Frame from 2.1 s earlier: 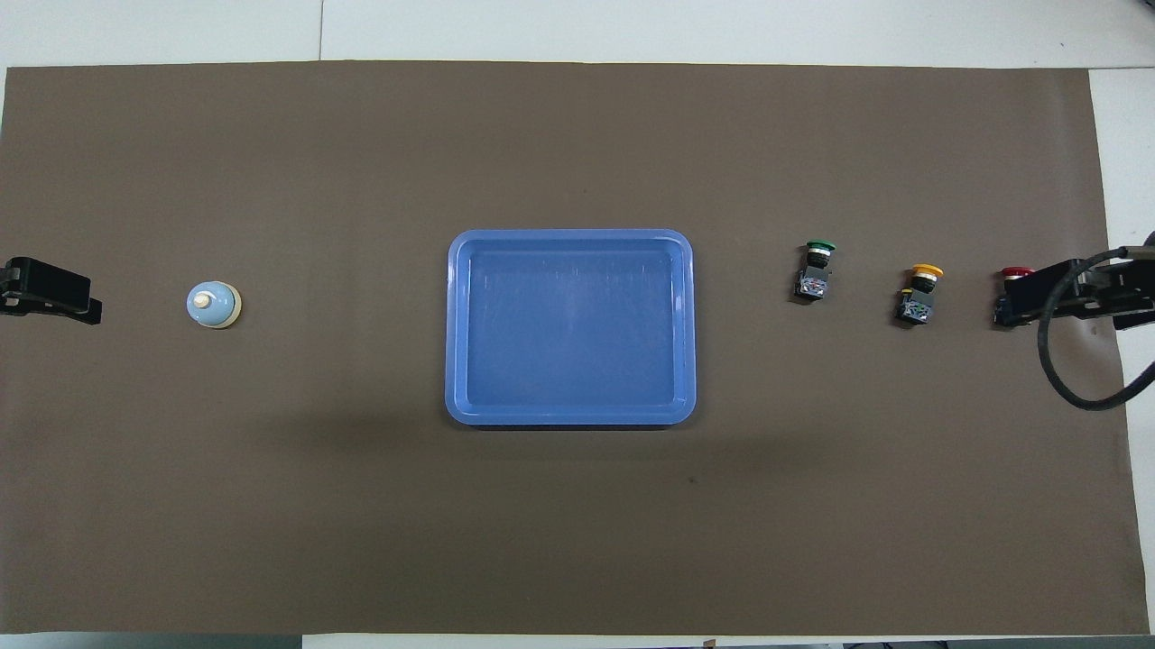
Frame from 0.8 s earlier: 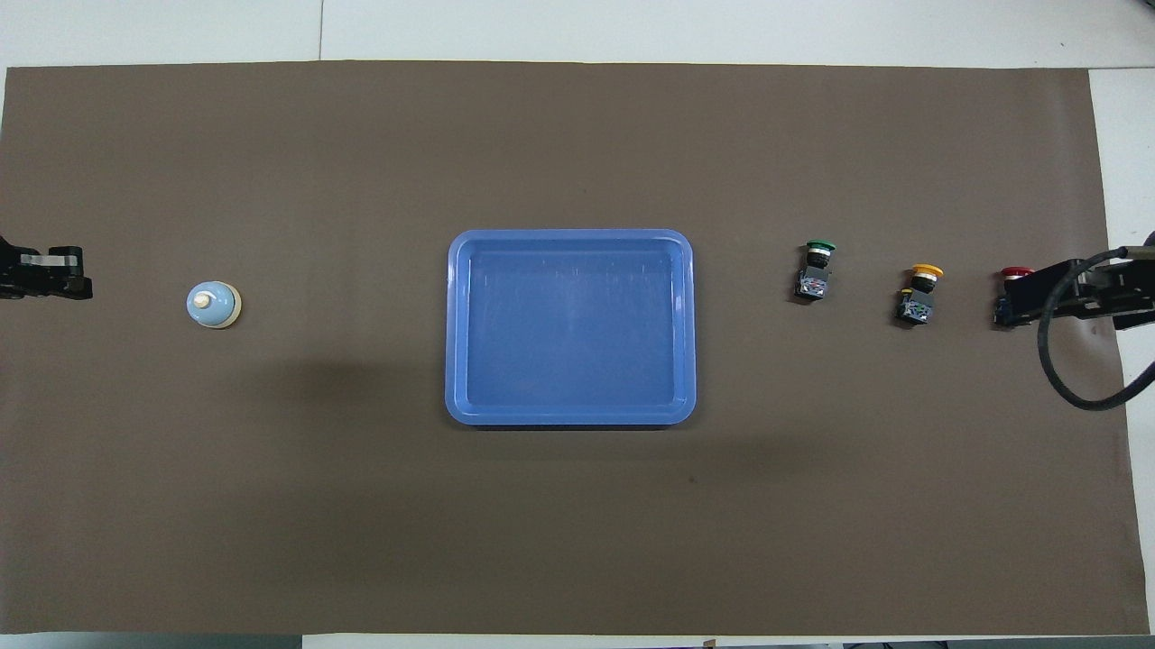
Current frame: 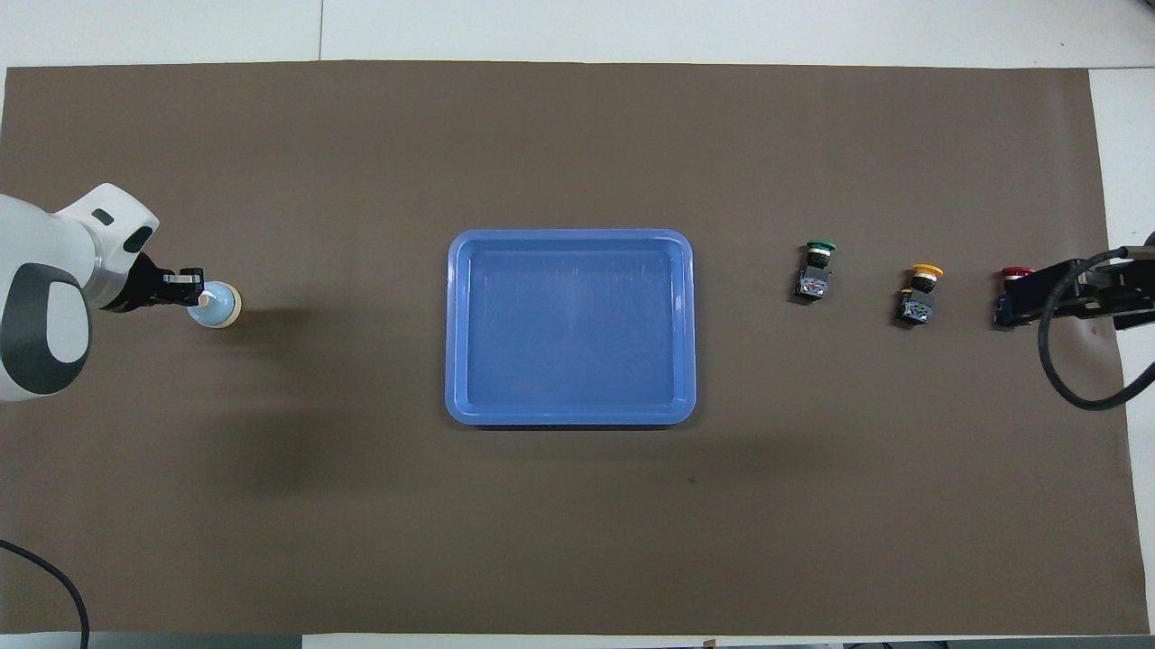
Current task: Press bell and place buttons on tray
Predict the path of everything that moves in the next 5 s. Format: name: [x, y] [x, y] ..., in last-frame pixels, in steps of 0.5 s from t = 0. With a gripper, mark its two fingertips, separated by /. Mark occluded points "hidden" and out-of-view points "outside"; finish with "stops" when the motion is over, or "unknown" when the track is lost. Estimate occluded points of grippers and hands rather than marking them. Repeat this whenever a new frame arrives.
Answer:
robot's left gripper: [187, 294]/[186, 294] [189, 291]/[179, 293] [139, 286]/[55, 295] [115, 319]/[18, 330] stops
robot's right gripper: [1119, 316]/[1014, 313] [1120, 316]/[1015, 313] [1119, 316]/[1015, 313] [1106, 315]/[1003, 312] [994, 279]/[912, 277] [862, 260]/[795, 255] [852, 267]/[789, 259] [849, 271]/[787, 264] [829, 274]/[800, 271] [797, 253]/[764, 252] [655, 310]/[623, 309]

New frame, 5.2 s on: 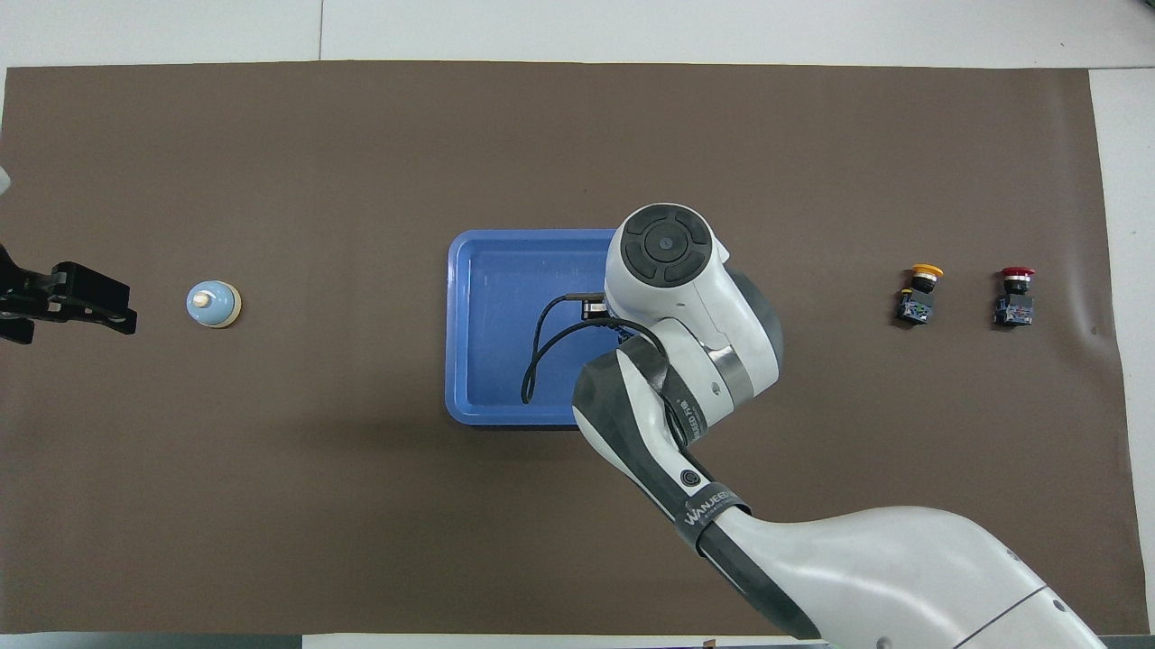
yellow-capped push button: [920, 294] [920, 294] [920, 294] [920, 294] [920, 294] [920, 294] [920, 294] [918, 288] [892, 275] [828, 252] hidden
robot's right gripper: [651, 320]/[620, 319] [652, 331]/[623, 330] [671, 328]/[622, 325] [801, 275]/[726, 264] [947, 270]/[874, 256] [954, 286]/[889, 273] [948, 297]/[886, 284] [924, 297]/[897, 292] [907, 269]/[878, 267] [736, 280]/[705, 278] [614, 317]/[586, 317]

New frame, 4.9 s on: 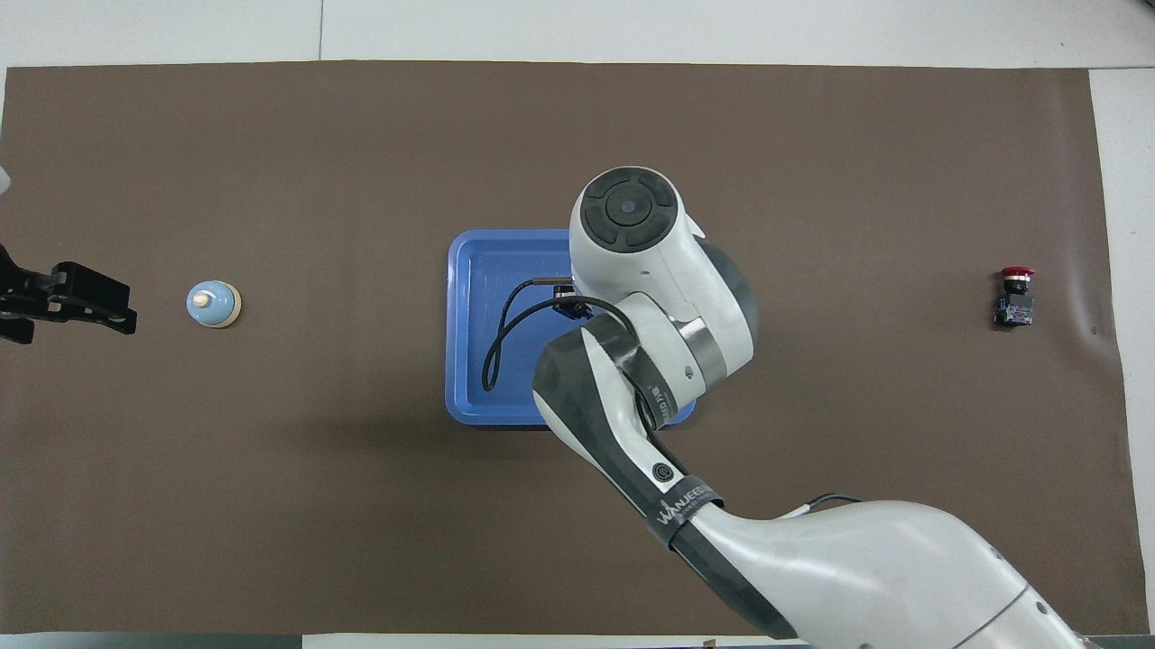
red-capped push button: [1014, 297] [1014, 297] [1014, 297] [1014, 297] [1014, 297] hidden [1014, 297] [1014, 297] [1014, 297] [1013, 295] [999, 280]
robot's right gripper: [629, 315]/[600, 314] [603, 322]/[576, 321] [582, 347]/[556, 348] [595, 350]/[543, 352] [708, 297]/[638, 286] [958, 243]/[883, 236] [1059, 271]/[985, 267] [1065, 294]/[998, 289] [1055, 290]/[992, 285] [1027, 289]/[999, 287] [1011, 270]/[981, 269]

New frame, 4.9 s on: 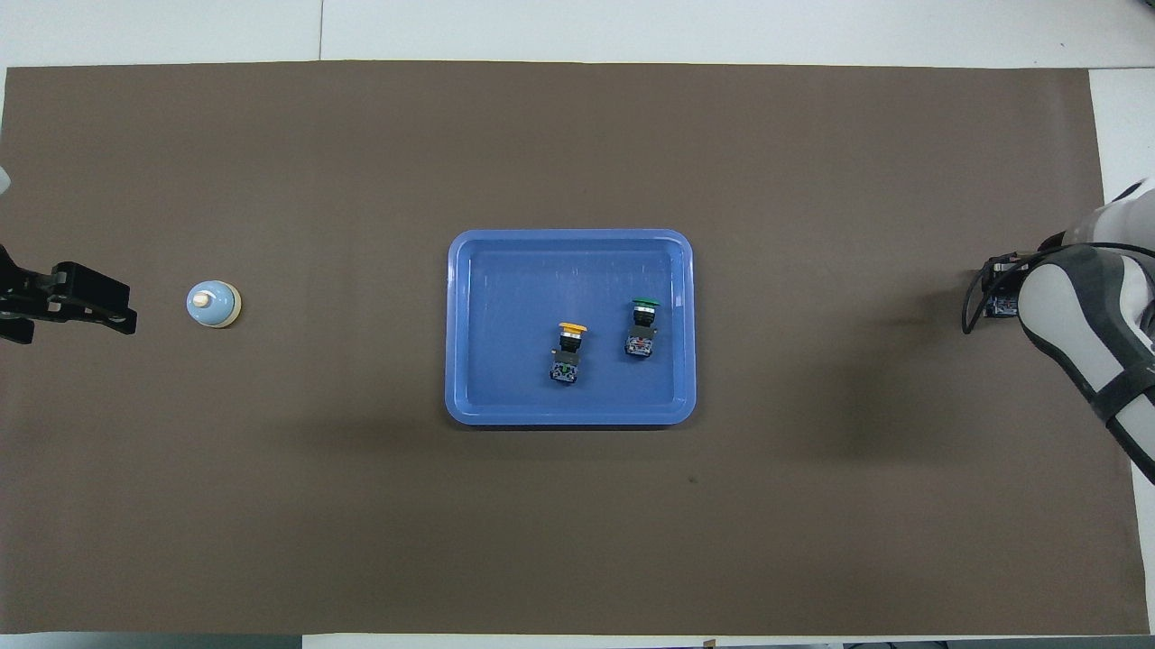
red-capped push button: [1007, 287] [973, 259] hidden hidden hidden hidden [503, 366] stops
robot's right gripper: [1019, 282]/[990, 281] [923, 242]/[890, 238] [692, 290]/[660, 284] [571, 335]/[542, 329] [533, 349]/[504, 345] [522, 362]/[493, 359] [620, 314]/[551, 297] [855, 253]/[773, 231] [1058, 256]/[967, 246] [1131, 299]/[1030, 295] [1075, 307]/[975, 310]

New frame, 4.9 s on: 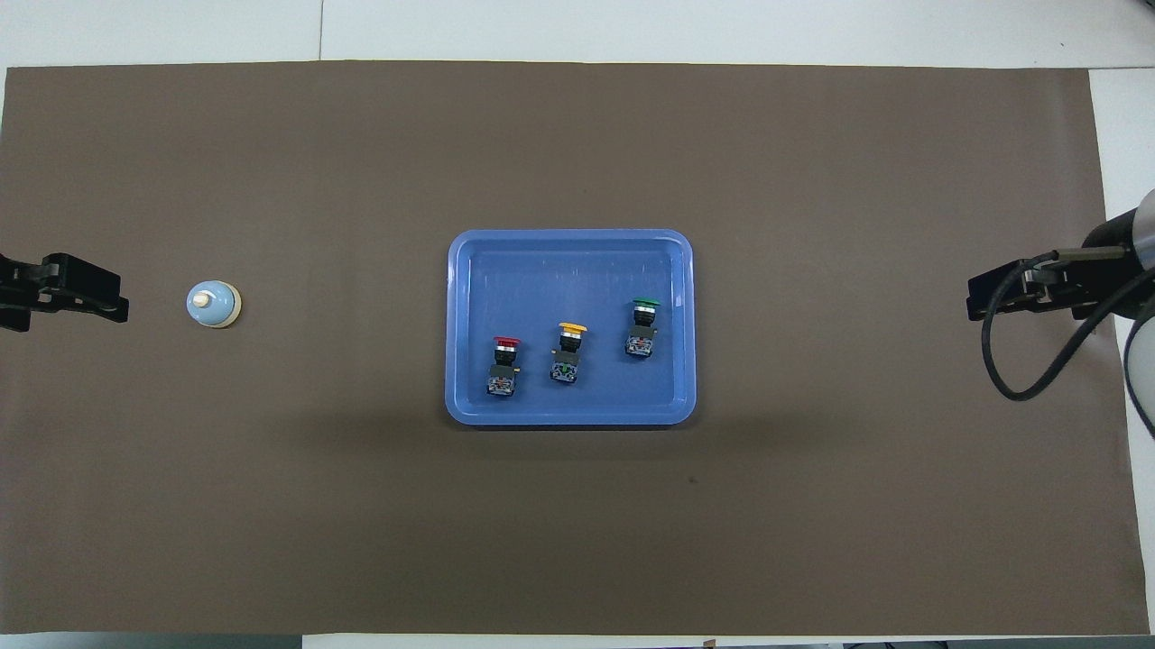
robot's left gripper: [113, 311]/[18, 322] [76, 319]/[65, 320] [118, 302]/[117, 302] [157, 285]/[156, 285] [182, 288]/[181, 288] [198, 291]/[197, 291] [169, 289]/[169, 289] [121, 302]/[56, 307] [91, 355]/outside [96, 349]/outside [119, 312]/[22, 314]
robot's right gripper: [1077, 306]/[978, 307] [1101, 320]/[996, 323] [1120, 317]/[1013, 318] stops

